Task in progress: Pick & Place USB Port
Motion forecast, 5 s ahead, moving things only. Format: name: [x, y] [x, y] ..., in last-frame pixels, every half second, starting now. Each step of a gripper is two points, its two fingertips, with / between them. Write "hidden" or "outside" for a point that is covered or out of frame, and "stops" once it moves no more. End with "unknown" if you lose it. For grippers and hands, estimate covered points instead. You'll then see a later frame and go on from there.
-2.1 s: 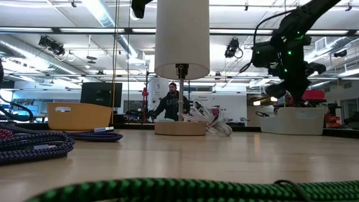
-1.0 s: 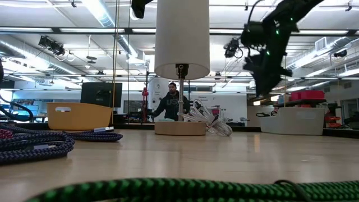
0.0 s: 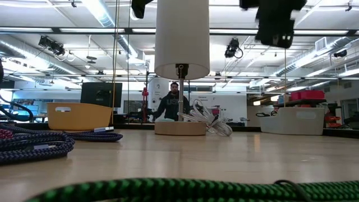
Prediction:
green braided USB cable: [213, 192] [213, 192] [213, 192] [217, 185] [223, 131] [229, 47] hidden hidden [187, 0] [185, 0] [181, 1]
robot's right gripper: [258, 27]/[258, 44] outside outside/[358, 96] outside outside [338, 72]/[337, 72] outside outside outside outside outside

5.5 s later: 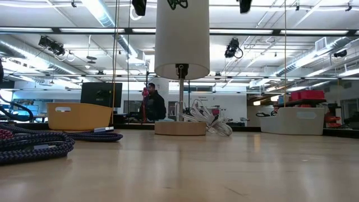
green braided USB cable: [178, 2] [152, 17] [125, 36] [91, 68] [75, 91] [71, 105] hidden hidden hidden hidden hidden
robot's left gripper: outside outside [124, 26]/[124, 25] [88, 60]/[89, 60] [88, 81]/[89, 81] [83, 101]/[83, 102] [82, 100]/[89, 102] [95, 76]/[99, 75] [92, 43]/[88, 33] [61, 89]/[49, 82] [49, 130]/[35, 131]

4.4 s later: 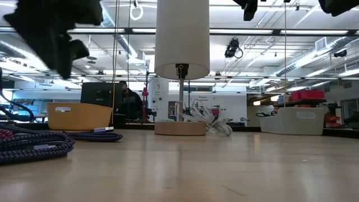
purple braided USB cable: [66, 135] [66, 135] [66, 135] [69, 100] [72, 66] [74, 51] [75, 66] [77, 80] [77, 91] [75, 97] hidden
robot's left gripper: [67, 77]/[55, 69] [50, 126]/[36, 126] [50, 137]/[42, 138] [57, 122]/[56, 122] [83, 59]/[83, 58] [67, 45]/[67, 45] [64, 61]/[64, 61] [78, 83]/[78, 83] [75, 91]/[75, 91] [74, 96]/[75, 97] [72, 97]/[76, 99]

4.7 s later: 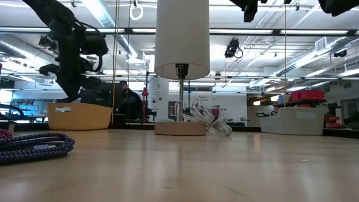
red braided USB cable: [3, 135] [3, 135] [3, 135] [3, 135] [3, 135] [3, 135] [10, 121] [21, 98] [40, 58] [82, 62] [86, 72]
robot's left gripper: [73, 98]/[74, 98] [70, 97]/[77, 99] [86, 87]/[91, 86] [58, 78]/[59, 72] [7, 87]/[1, 79] outside outside outside [23, 67]/[22, 67] [85, 64]/[86, 64] [86, 74]/[87, 74]

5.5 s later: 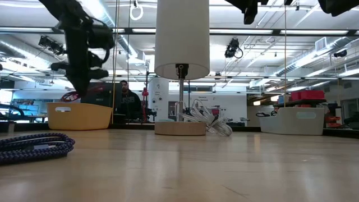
purple braided USB cable: [31, 148] [31, 148] [31, 148] [31, 148] [31, 148] [31, 148] [31, 148] [32, 148] [33, 147] [59, 83] [90, 42]
robot's left gripper: [83, 94]/[83, 95] [85, 98]/[85, 98] [83, 97]/[88, 99] [99, 86]/[104, 84] [95, 65]/[97, 59] [41, 72]/[38, 60] outside outside outside [26, 81]/[26, 81] [100, 41]/[100, 41]
robot's right gripper: outside outside outside outside outside outside outside outside/[210, 1] stops

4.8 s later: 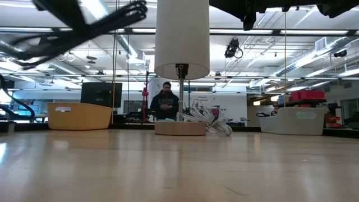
purple braided USB cable: [80, 36] [106, 52] [85, 72] [84, 78] [81, 88] [79, 93] hidden hidden hidden hidden hidden
robot's left gripper: [88, 36]/[88, 36] [108, 49]/[108, 49] [83, 77]/[83, 77] [86, 78]/[86, 78] [83, 83]/[83, 83] [79, 92]/[81, 92] [85, 90]/[90, 92] [108, 36]/[110, 32] [103, 2]/outside [97, 20]/[91, 14] [95, 43]/[91, 39]
robot's right gripper: outside/[210, 2] outside/[210, 4] outside/[210, 4] outside/[210, 4] outside/[209, 6] outside/[209, 6] outside/[209, 6] outside/[209, 6] [213, 3]/[214, 12] [252, 23]/[253, 28] [275, 30]/[275, 31]

